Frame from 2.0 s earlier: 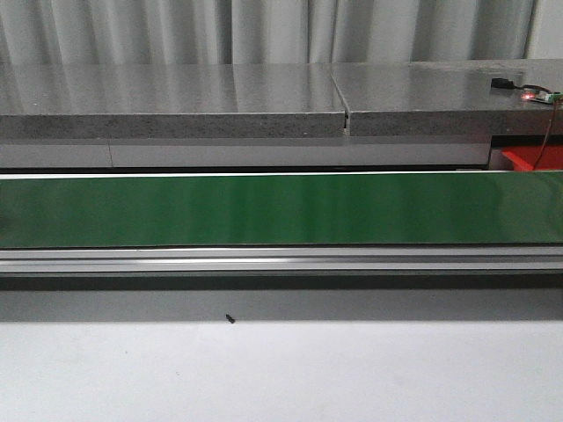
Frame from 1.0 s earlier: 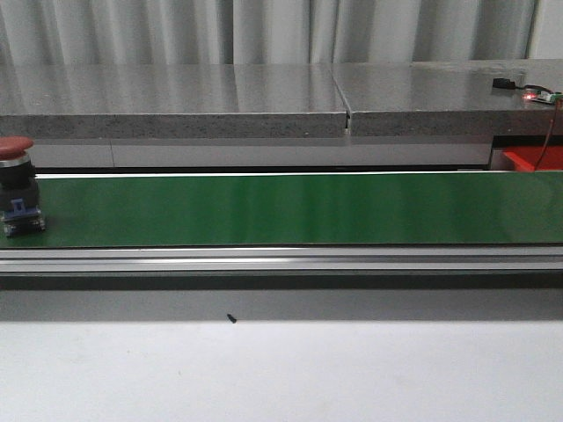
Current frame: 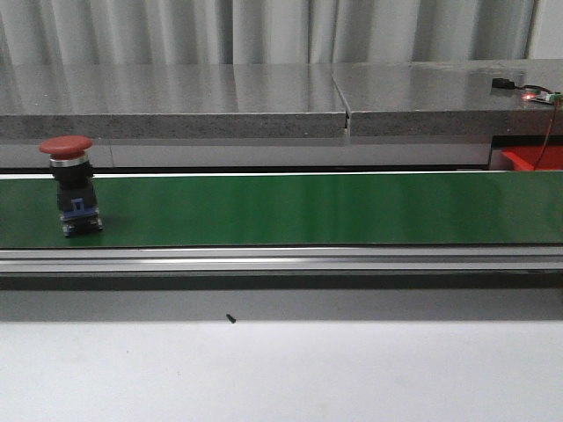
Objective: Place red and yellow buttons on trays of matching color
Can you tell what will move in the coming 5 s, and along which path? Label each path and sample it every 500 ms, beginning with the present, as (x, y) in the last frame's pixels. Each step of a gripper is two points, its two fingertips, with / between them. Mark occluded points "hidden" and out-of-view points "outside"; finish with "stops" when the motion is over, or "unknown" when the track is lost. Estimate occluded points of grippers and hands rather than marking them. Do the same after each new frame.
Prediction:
red push button: (74, 186) (102, 186) (131, 186) (159, 185) (187, 185) (215, 184) (243, 184) (271, 184) (300, 183) (329, 183) (359, 183)
yellow push button: hidden hidden hidden hidden hidden hidden hidden (11, 178) (36, 177) (61, 177) (86, 177)

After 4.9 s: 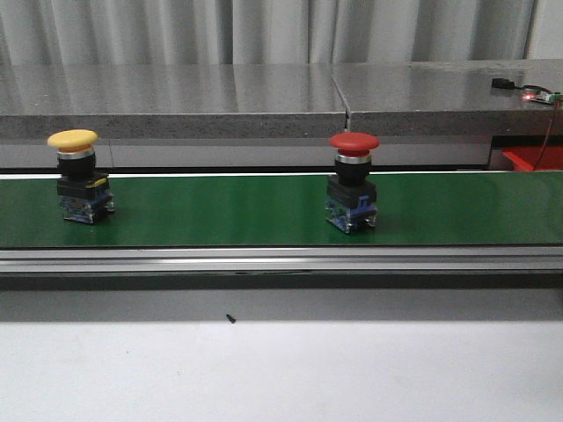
red push button: (353, 183) (382, 183) (409, 182) (423, 182) hidden hidden hidden hidden hidden hidden hidden
yellow push button: (81, 177) (109, 176) (136, 176) (163, 176) (190, 175) (215, 175) (242, 175) (269, 174) (295, 174) (320, 174) (347, 174)
robot's right gripper: outside (447, 84)/(506, 82) (390, 132)/(449, 130) (400, 161)/(437, 158) (540, 65)/outside outside outside outside outside outside outside

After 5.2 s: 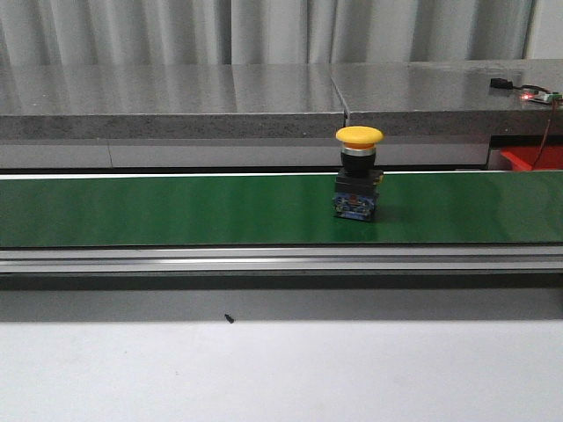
yellow push button: (358, 173) (385, 173) (414, 172) (444, 172) (472, 168) (498, 148) (524, 128) hidden hidden hidden hidden
robot's right gripper: outside outside outside (542, 36)/outside (481, 139)/(538, 137) (470, 151)/(505, 150) (497, 108)/(535, 108) outside outside stops

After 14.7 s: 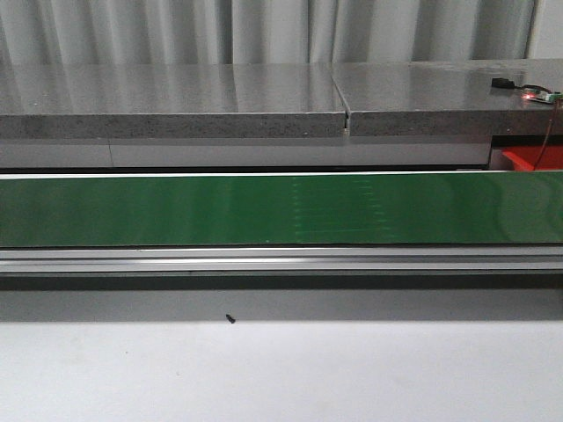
yellow push button: hidden hidden hidden hidden (4, 181) (11, 181) (36, 181) (62, 180) (89, 180) (116, 180) (145, 180)

